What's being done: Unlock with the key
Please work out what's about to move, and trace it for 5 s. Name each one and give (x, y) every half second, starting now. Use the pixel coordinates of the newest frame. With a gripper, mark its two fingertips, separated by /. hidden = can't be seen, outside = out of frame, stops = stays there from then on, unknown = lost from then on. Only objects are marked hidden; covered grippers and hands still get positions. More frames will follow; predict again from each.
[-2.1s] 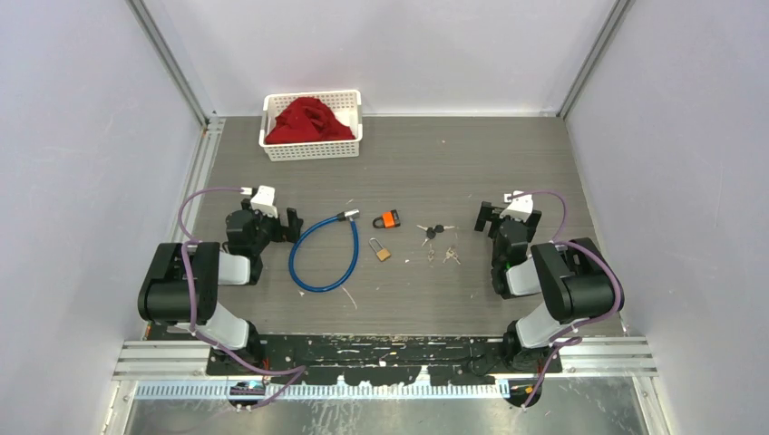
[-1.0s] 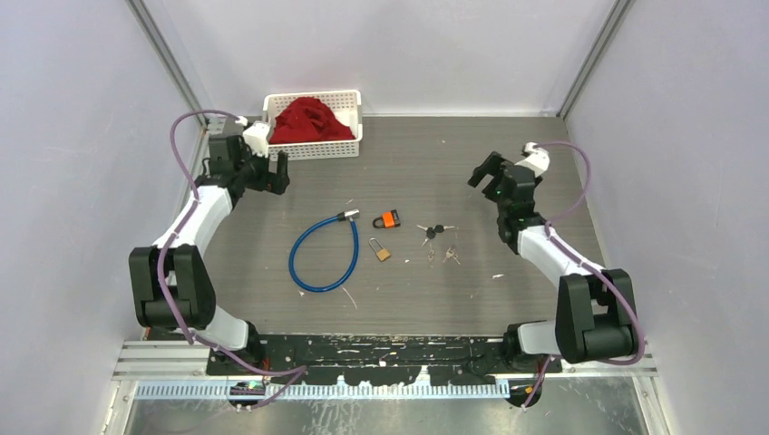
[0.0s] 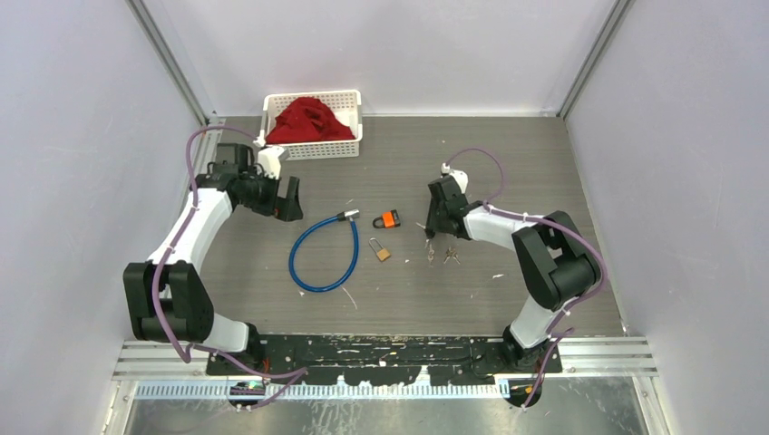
black-headed key bunch: (434, 232) (427, 234) (393, 238) (360, 250) (350, 239) (345, 233) (345, 235) (346, 237) (348, 251) (350, 292) (355, 317)
robot's left gripper: (274, 207)/(302, 215) (295, 216)/(319, 227) (315, 222)/(335, 237) (337, 231)/(345, 248) (344, 235)/(346, 253) (346, 242)/(345, 253) (344, 249)/(343, 254) (343, 255)/(343, 256) (341, 250)/(341, 251) (319, 247)/(319, 248) (326, 257)/(325, 292)
robot's right gripper: (432, 224)/(442, 225) (430, 225)/(431, 225) (396, 219)/(396, 219) (358, 237)/(358, 237) (343, 225)/(343, 225) (342, 221)/(342, 221) (343, 222)/(343, 222) (342, 225)/(342, 225) (344, 229)/(344, 229) (341, 223)/(350, 222) (375, 227)/(393, 228)

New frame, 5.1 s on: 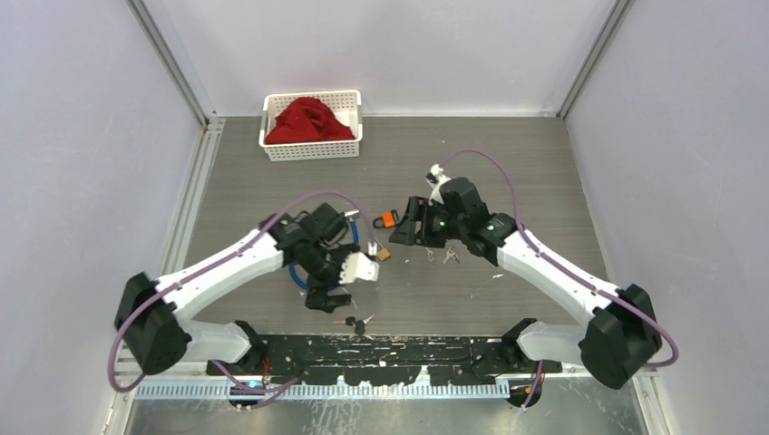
black-headed key bunch: (357, 324) (358, 326) (358, 326) (362, 326) (368, 327) hidden hidden (376, 193) stops
robot's left gripper: (339, 276)/(332, 310) (359, 295)/(352, 323) (363, 299)/(355, 324) (358, 302)/(352, 325) (363, 310)/(361, 320) (362, 309)/(361, 312) (356, 248)/(355, 251) (364, 237)/(363, 237) (307, 183)/(317, 210) (289, 210)/(304, 232) (295, 218)/(309, 241)
robot's right gripper: (392, 237)/(412, 239) (415, 228)/(433, 231) (421, 226)/(438, 229) (423, 226)/(435, 229) (427, 226)/(432, 227) (428, 225)/(431, 226) (416, 216)/(427, 218) (396, 206)/(411, 208) (381, 184)/(405, 186) (371, 196)/(389, 195) (373, 194)/(392, 193)

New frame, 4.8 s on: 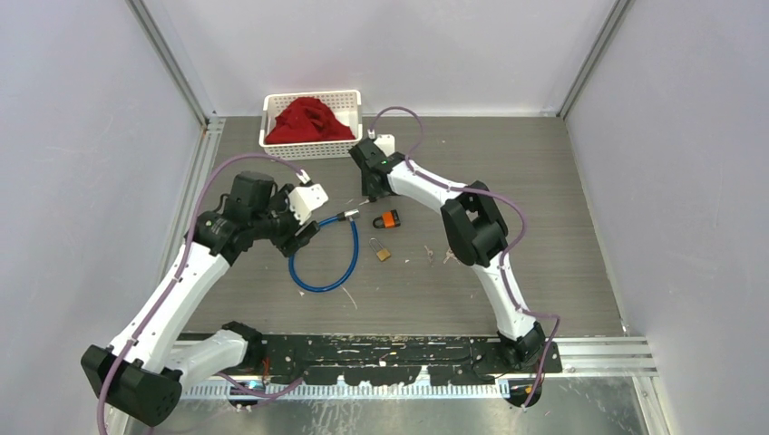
black-headed key bunch: (376, 193) (375, 194) (375, 197) (380, 205) (382, 206) (383, 205) (382, 204) (382, 203) (381, 203) (378, 202) (356, 198)
robot's left gripper: (294, 218)/(309, 240) (294, 221)/(308, 244) (295, 222)/(309, 245) (299, 224)/(312, 247) (304, 223)/(317, 245) (305, 223)/(317, 245) (305, 223)/(317, 245) (304, 223)/(317, 245) (304, 220)/(316, 242) (305, 219)/(318, 242) (316, 222)/(328, 245)
robot's right gripper: (374, 192)/(393, 192) (372, 192)/(391, 193) (381, 191)/(389, 191) (385, 200)/(387, 200) (373, 180)/(384, 179) (386, 199)/(396, 196) (387, 200)/(395, 198) (386, 200)/(392, 198) (380, 191)/(380, 191) (377, 195)/(378, 195) (354, 191)/(354, 191)

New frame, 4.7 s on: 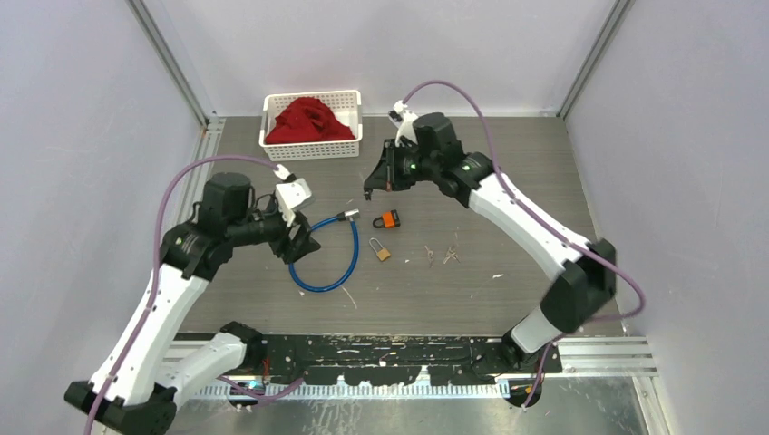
black-headed key bunch: (368, 193) (346, 203) (333, 211) (328, 215) (329, 217) (330, 220) (330, 223) (331, 227) (335, 235) (327, 244) (324, 250)
robot's left gripper: (307, 221)/(320, 244) (326, 225)/(334, 250) (337, 227)/(341, 248) (339, 235)/(341, 246) (338, 229)/(341, 253) (342, 234)/(341, 265) (343, 242)/(342, 249) (337, 249)/(337, 252) (332, 243)/(332, 245) (318, 247)/(318, 248) (317, 261)/(317, 263)
robot's right gripper: (367, 185)/(368, 185) (346, 198)/(346, 198) (329, 206)/(329, 206) (327, 206)/(327, 206) (329, 206)/(329, 206) (329, 209)/(329, 209) (329, 210)/(330, 210) (332, 213)/(332, 213) (335, 222)/(337, 221) (350, 211)/(360, 204) (335, 242)/(338, 232)

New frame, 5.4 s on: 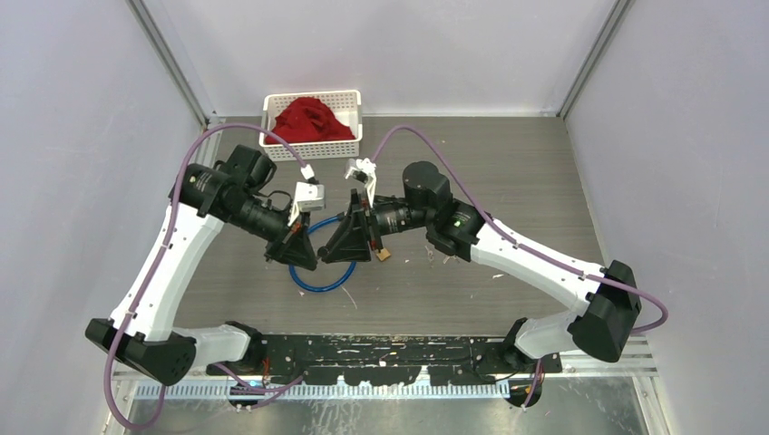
black-headed key bunch: (324, 255) (332, 262) (336, 263) (340, 260) (339, 256) (339, 255) (339, 256) (339, 257) (340, 256) (339, 259) (338, 263)
robot's left gripper: (317, 265)/(317, 266) (318, 263)/(318, 264) (313, 252)/(312, 282) (323, 257)/(324, 277) (330, 251)/(330, 260) (329, 248)/(329, 258) (330, 248)/(330, 252) (330, 250)/(330, 251) (330, 252)/(330, 255) (329, 253)/(329, 254) (323, 267)/(324, 268)
robot's right gripper: (326, 257)/(327, 245) (321, 248)/(322, 248) (337, 253)/(337, 252) (339, 246)/(339, 245) (337, 241)/(337, 240) (337, 242)/(337, 240) (338, 243)/(338, 242) (338, 243)/(338, 242) (339, 242)/(339, 241) (339, 258)/(342, 234) (338, 256)/(337, 237)

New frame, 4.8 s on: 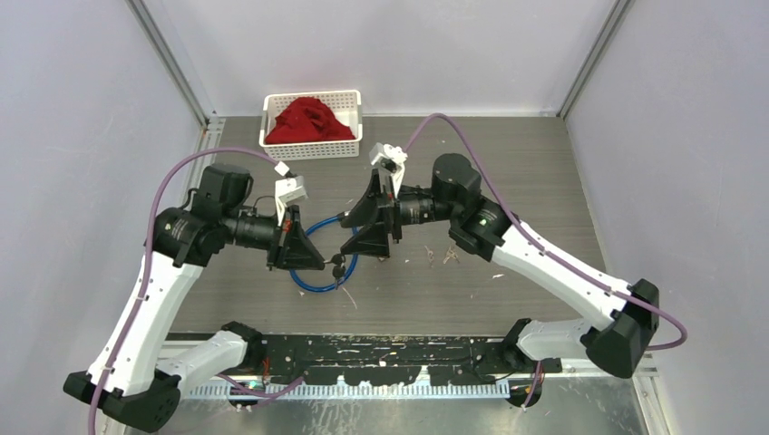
black-headed key bunch: (338, 266) (339, 265) (340, 267) (340, 267) (349, 262) (405, 231) (439, 231) (448, 230) (444, 223) (440, 216) (437, 209)
robot's left gripper: (325, 263)/(325, 264) (324, 267)/(324, 268) (324, 266)/(324, 267) (323, 265)/(324, 266) (319, 253)/(325, 269) (330, 218)/(345, 240) (377, 201)/(390, 225) (383, 206)/(392, 229) (386, 216)/(391, 232) (378, 230)/(379, 241) (333, 200)/(332, 218)
robot's right gripper: (340, 249)/(340, 225) (337, 262)/(335, 249) (335, 262)/(335, 255) (334, 264)/(333, 257) (333, 257)/(333, 257) (409, 216)/(409, 216) (445, 216)/(445, 216) (448, 213)/(449, 213) (446, 209)/(446, 209) (441, 204)/(442, 204) (438, 196)/(438, 196)

